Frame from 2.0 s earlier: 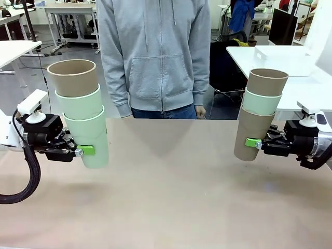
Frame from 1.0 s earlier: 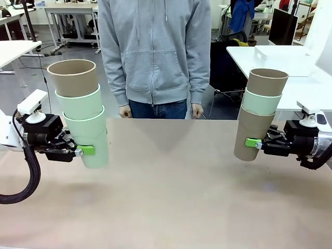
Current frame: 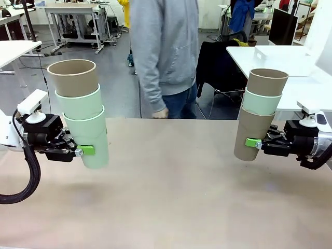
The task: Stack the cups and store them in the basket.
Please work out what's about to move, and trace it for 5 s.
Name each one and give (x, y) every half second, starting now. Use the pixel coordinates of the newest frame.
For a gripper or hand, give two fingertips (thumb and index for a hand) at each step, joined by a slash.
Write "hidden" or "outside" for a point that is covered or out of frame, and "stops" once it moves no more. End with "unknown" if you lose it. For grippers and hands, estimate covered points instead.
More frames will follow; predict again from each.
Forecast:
white plastic basket: (284, 61) (284, 61) (284, 61) (284, 61) (284, 61) (279, 58) (271, 46) (262, 43) (256, 45) (240, 58) (213, 74)
hand on the left: (167, 117)/(163, 119) (199, 102)/(196, 105) (232, 87)/(230, 90) (269, 70)/(270, 74) (312, 51)/(319, 54) (310, 54)/(310, 60) (289, 43)/(287, 47) (274, 40)/(270, 43) (262, 41)/(257, 45) (226, 50)/(225, 56) (180, 59)/(182, 68)
hand on the right: outside outside outside outside (259, 48)/(259, 56) (256, 45)/(251, 52) (254, 28)/(252, 35) (252, 25)/(249, 31) (258, 27)/(255, 33) (255, 39)/(253, 45) (241, 53)/(238, 61)

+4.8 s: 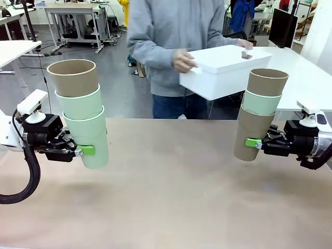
brown-green-brown cup stack: (259, 114) (259, 114) (259, 114) (259, 114) (259, 114) (259, 114) (259, 114) (259, 114) (259, 114) (259, 114) (261, 97)
white plastic basket: (225, 71) (195, 79) (164, 88) (168, 93) (168, 95) (167, 99) (169, 109) (171, 119) (173, 132) (170, 135) (172, 135)
hand on the left: (194, 58)/(197, 66) (160, 61)/(160, 71) (125, 64)/(123, 76) (123, 72)/(123, 82) (121, 74)/(121, 84) (121, 76)/(121, 87) (122, 85)/(121, 94) (125, 90)/(123, 100) (136, 86)/(129, 98) (140, 84)/(130, 95) (146, 82)/(137, 95)
hand on the right: (249, 49)/(246, 56) (230, 60)/(227, 69) (211, 72)/(209, 81) (211, 73)/(209, 83) (212, 75)/(210, 86) (215, 81)/(212, 92) (218, 92)/(216, 103) (223, 107)/(219, 116) (229, 136)/(221, 143) (228, 147)/(218, 153) (229, 149)/(220, 154)
robot's right gripper: (242, 131)/(245, 141) (242, 131)/(245, 141) (242, 131)/(245, 141) (242, 131)/(245, 141) (242, 131)/(245, 141) (242, 131)/(245, 141) (242, 131)/(245, 141) (242, 131)/(245, 141) (242, 131)/(245, 141) (242, 130)/(246, 141) (247, 117)/(250, 128)

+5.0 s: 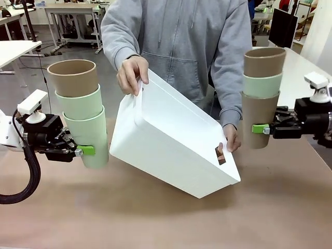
brown-green-brown cup stack: (261, 97) (227, 111) (192, 125) (177, 132) (176, 136) (175, 139) (181, 142) (190, 146) (191, 147) (191, 148) (190, 149)
white plastic basket: (172, 135) (172, 134) (172, 133) (171, 132) (170, 132) (169, 132) (175, 129) (188, 129) (194, 131) stops
hand on the left: (146, 82)/(137, 95) (148, 80)/(140, 92) (151, 78)/(142, 90) (150, 77)/(142, 89) (147, 79)/(139, 90) (145, 80)/(136, 91) (142, 81)/(134, 94) (137, 90)/(133, 101) (130, 102)/(131, 111) (129, 107)/(130, 116) (128, 112)/(130, 121)
hand on the right: (229, 149)/(220, 154) (229, 149)/(220, 155) (228, 150)/(219, 155) (228, 149)/(218, 155) (226, 149)/(217, 155) (227, 147)/(218, 153) (235, 141)/(226, 147) (248, 126)/(240, 134) (254, 113)/(248, 124) (254, 110)/(249, 121) (253, 107)/(249, 119)
robot's right gripper: (247, 117)/(250, 128) (222, 125)/(222, 139) (197, 137)/(195, 151) (185, 147)/(182, 161) (186, 145)/(183, 160) (198, 130)/(196, 144) (232, 101)/(234, 113) (294, 90)/(301, 100) (301, 103)/(308, 113) stops

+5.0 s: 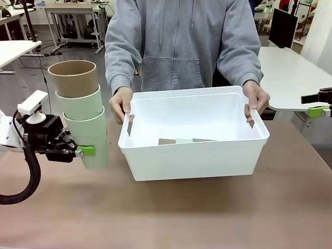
green-green-brown cup stack: (82, 113) (83, 106) (83, 99) (95, 85) (144, 56) (167, 78) (186, 98) (187, 113) (191, 117) (183, 126) (178, 133)
brown-green-brown cup stack: (190, 149) (183, 152) (176, 155) (170, 157) (168, 157) stops
hand on the left: (128, 112)/(130, 121) (128, 116)/(132, 124) (129, 120)/(133, 127) (129, 123)/(135, 129) stops
hand on the right: (253, 107)/(249, 119) (254, 103)/(250, 115) (254, 98)/(251, 111) (254, 94)/(252, 108) (252, 95)/(250, 109) (250, 96)/(248, 110) (248, 97)/(247, 111) (247, 98)/(246, 111) stops
robot's left gripper: (96, 150)/(107, 132) (96, 150)/(107, 132) (96, 151)/(107, 132) (99, 125)/(108, 108) (140, 93)/(143, 79) (162, 113)/(162, 97) (174, 122)/(169, 107) (174, 136)/(170, 122) (178, 139)/(174, 125) (180, 139)/(175, 122) (173, 133)/(170, 116)

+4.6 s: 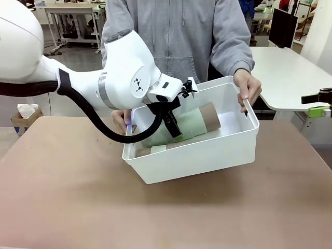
green-green-brown cup stack: (181, 128) (178, 134) (178, 135) (173, 128) (173, 125) (172, 122) (171, 113) (170, 95) (179, 86) (190, 80) (201, 73)
white plastic basket: (192, 131) (192, 133) (193, 133) (191, 128) (190, 125) (188, 122) (185, 113) (179, 94) (187, 85) (199, 78) (211, 71)
hand on the left: (128, 123)/(133, 129) (127, 123)/(132, 129) (127, 118)/(132, 126) (127, 95)/(128, 105) (126, 94)/(128, 103) (125, 92)/(127, 102) (127, 85)/(128, 95) (130, 71)/(132, 80) (145, 66)/(147, 75) (163, 63)/(166, 71) (181, 61)/(185, 68)
hand on the right: (244, 98)/(243, 110) (246, 98)/(245, 112) (250, 103)/(247, 116) (252, 109)/(247, 121) (251, 105)/(246, 117) (249, 101)/(245, 113) (242, 92)/(239, 104) (227, 75)/(224, 86) (227, 65)/(224, 74) (230, 56)/(227, 64) (233, 46)/(230, 54)
robot's left gripper: (180, 139)/(175, 122) (170, 129)/(168, 113) (123, 90)/(129, 78) (37, 76)/(55, 68) (30, 78)/(50, 69) stops

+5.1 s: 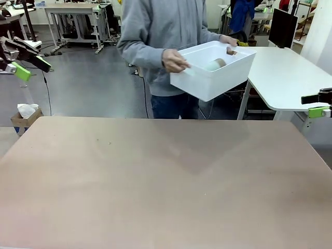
white plastic basket: (213, 70) (231, 63) (249, 56) (267, 49) (279, 58) (288, 63) stops
hand on the left: (185, 60)/(189, 67) (216, 55)/(217, 62) (247, 50)/(246, 56) (278, 46)/(274, 50) (294, 56)/(290, 60) (305, 63)/(300, 67) (290, 66)/(286, 71) (244, 82)/(241, 87) (209, 99)/(206, 103) (207, 99)/(205, 103) (206, 98)/(204, 103)
hand on the right: (233, 45)/(231, 52) (241, 40)/(239, 47) (249, 35)/(247, 42) (257, 30)/(255, 36) (268, 39)/(265, 44) (276, 45)/(272, 49) (267, 47)/(262, 50) (251, 49)/(247, 52) outside outside outside

